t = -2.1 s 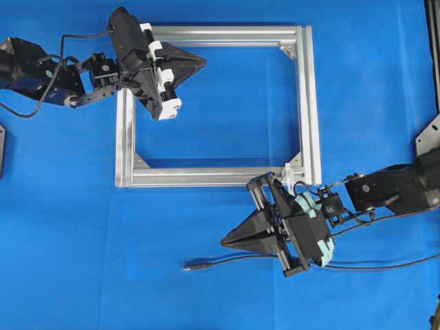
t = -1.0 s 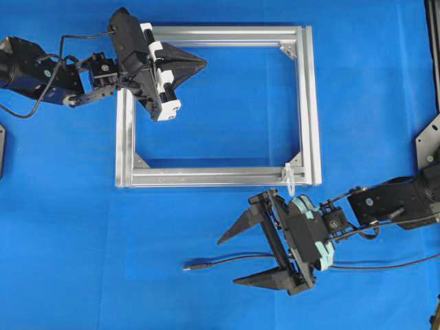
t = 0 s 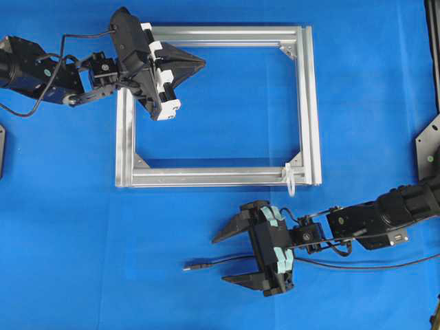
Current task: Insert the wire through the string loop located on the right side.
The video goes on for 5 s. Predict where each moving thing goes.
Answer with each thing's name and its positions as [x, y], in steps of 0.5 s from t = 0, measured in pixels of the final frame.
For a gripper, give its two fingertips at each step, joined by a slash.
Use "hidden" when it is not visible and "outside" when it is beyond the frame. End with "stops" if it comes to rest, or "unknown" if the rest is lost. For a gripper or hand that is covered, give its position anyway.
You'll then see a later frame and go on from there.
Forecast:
black wire with plug: [312, 262] [312, 261] [312, 261] [311, 261] [310, 261] [310, 261] [310, 261] [320, 253] [344, 234] [364, 219] [374, 204]
robot's right gripper: [222, 286]/[213, 241] [218, 269]/[216, 257] [217, 264]/[217, 263] [218, 268]/[218, 267] [219, 270]/[218, 268] [219, 270]/[218, 268] [219, 270]/[218, 268] [224, 268]/[224, 266] [277, 247]/[277, 246] [338, 224]/[337, 223] [351, 218]/[350, 216]

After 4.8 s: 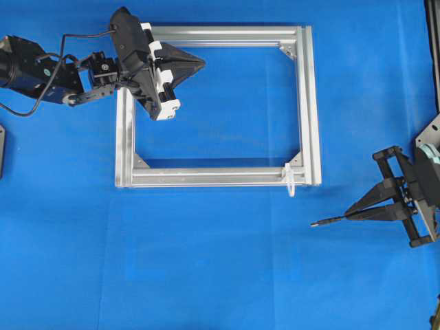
black wire with plug: [375, 211] [372, 191] [371, 179] [371, 177] [371, 177] [370, 178] [368, 178] [356, 182] [351, 183] stops
robot's left gripper: [202, 63]/[203, 66] [202, 63]/[203, 66] [202, 63]/[203, 66] [202, 63]/[203, 66] [202, 63]/[203, 66] [202, 63]/[203, 66] [202, 63]/[203, 66] [202, 63]/[203, 66] [202, 63]/[203, 66] [209, 88]/[209, 91] [210, 181]/[209, 184]
robot's right gripper: [351, 218]/[351, 217] [344, 200]/[344, 199] [340, 179]/[340, 178] [340, 179]/[340, 178] [340, 179]/[340, 178] [340, 179]/[339, 178] [336, 179]/[336, 177] [311, 182]/[311, 181] [299, 183]/[299, 182] stops

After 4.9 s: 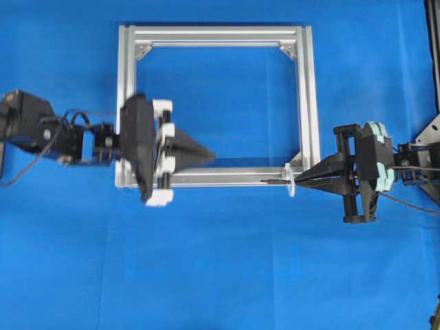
robot's left gripper: [211, 160]/[211, 163] [215, 194]/[214, 197] [265, 180]/[264, 183] [278, 177]/[278, 193] [278, 160]/[278, 208] [278, 165]/[278, 210] [278, 165]/[278, 210] [274, 178]/[274, 193] [274, 181]/[275, 188] [275, 181]/[275, 188] [266, 181]/[266, 188]
robot's right gripper: [299, 183]/[299, 182] [299, 183]/[299, 182] [299, 183]/[299, 182] [299, 183]/[299, 182] [299, 183]/[299, 182] [299, 183]/[298, 181] [299, 183]/[299, 182] [299, 183]/[299, 182] [299, 184]/[299, 182] [300, 197]/[298, 170] [301, 207]/[299, 161]

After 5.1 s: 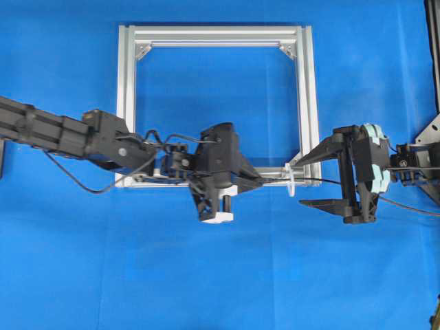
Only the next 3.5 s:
black wire with plug: [346, 184] [315, 192] [279, 186] [272, 184] [269, 182] stops
robot's left gripper: [260, 180]/[260, 186] [195, 174]/[195, 180] [124, 164]/[123, 171] [98, 161]/[97, 168] [101, 157]/[99, 177] [105, 146]/[100, 187] [102, 136]/[96, 181] [102, 135]/[96, 180]
robot's right gripper: [301, 207]/[299, 161] [299, 208]/[296, 161] [296, 209]/[293, 162] [297, 209]/[294, 163] [296, 210]/[293, 163] [297, 211]/[293, 163] [305, 199]/[299, 147] [304, 199]/[299, 146]

